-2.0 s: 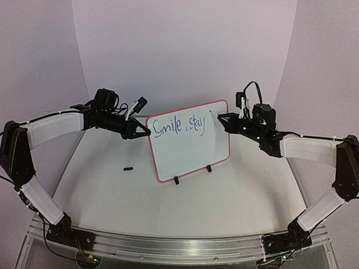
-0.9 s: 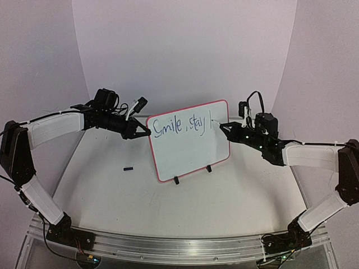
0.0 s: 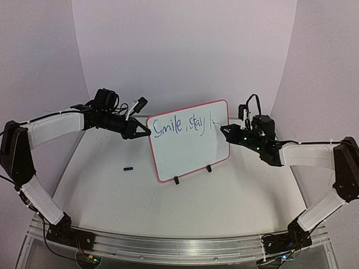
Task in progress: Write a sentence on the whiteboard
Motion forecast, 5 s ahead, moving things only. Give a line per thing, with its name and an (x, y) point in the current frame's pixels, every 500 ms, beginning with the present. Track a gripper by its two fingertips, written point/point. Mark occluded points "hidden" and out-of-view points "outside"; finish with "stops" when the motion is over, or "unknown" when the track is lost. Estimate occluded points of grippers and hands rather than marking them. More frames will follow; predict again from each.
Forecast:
white marker pen: (222, 128) (224, 127) (226, 125) (228, 124) (225, 125) (222, 122) (223, 123) (223, 128) (223, 124) (224, 123) (225, 121)
right gripper: (221, 127)/(220, 129) (223, 126)/(222, 129) (226, 124)/(224, 127) (227, 123)/(226, 126) (225, 124)/(224, 127) (222, 121)/(221, 124) (223, 122)/(221, 125) (223, 127)/(222, 129) (223, 123)/(222, 126) (224, 122)/(222, 125) (225, 120)/(223, 123)

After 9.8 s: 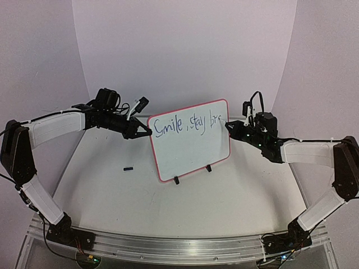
white marker pen: (227, 124) (227, 126) (227, 123) (228, 128) (227, 132) (232, 120) (231, 114) (229, 115) (229, 122) (230, 124) (230, 119)
right gripper: (226, 123)/(225, 126) (227, 124)/(225, 127) (227, 122)/(225, 125) (227, 127)/(226, 130) (226, 131)/(225, 133) (231, 119)/(229, 121) (231, 113)/(229, 116) (228, 114)/(227, 117) (228, 121)/(227, 124) (229, 123)/(228, 126) (230, 118)/(228, 121)

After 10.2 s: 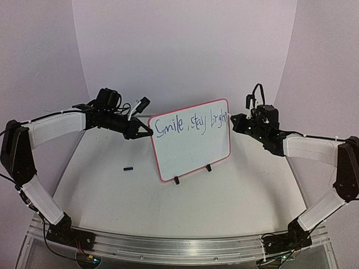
red-framed whiteboard: (191, 140) (191, 140) (191, 140) (191, 140) (192, 140) (192, 140) (192, 140) (192, 140) (192, 140) (189, 138) (181, 137)
white marker pen: (232, 117) (231, 117) (231, 122) (232, 126) (235, 125) (234, 130) (233, 129) (233, 129) (244, 119) (251, 117) (252, 120)
left gripper: (153, 131)/(153, 134) (153, 131)/(153, 134) (153, 131)/(153, 134) (153, 131)/(153, 134) (153, 131)/(153, 134) (153, 131)/(153, 134) (153, 131)/(153, 134) (153, 131)/(153, 134) (153, 131)/(153, 134) (151, 132)/(151, 135) (145, 134)/(145, 137)
right gripper: (231, 116)/(230, 119) (230, 115)/(229, 118) (231, 121)/(229, 123) (232, 125)/(231, 128) (235, 124)/(234, 127) (234, 129)/(233, 132) (233, 128)/(232, 131) (232, 128)/(231, 131) (243, 118)/(242, 121) (250, 116)/(249, 119) (251, 119)/(249, 122)

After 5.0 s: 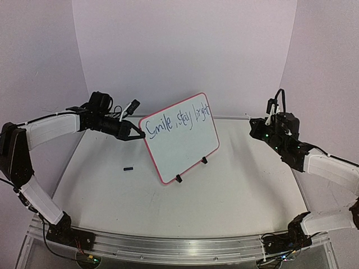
left gripper: (145, 134)/(145, 137) (145, 138)/(145, 140) (133, 140)/(133, 143) (129, 149)/(129, 151) (136, 155)/(136, 158) (140, 160)/(139, 162) (138, 166)/(137, 169) (136, 172)/(134, 176) (133, 172)/(130, 176) (133, 169)/(129, 175) (132, 168)/(128, 175)

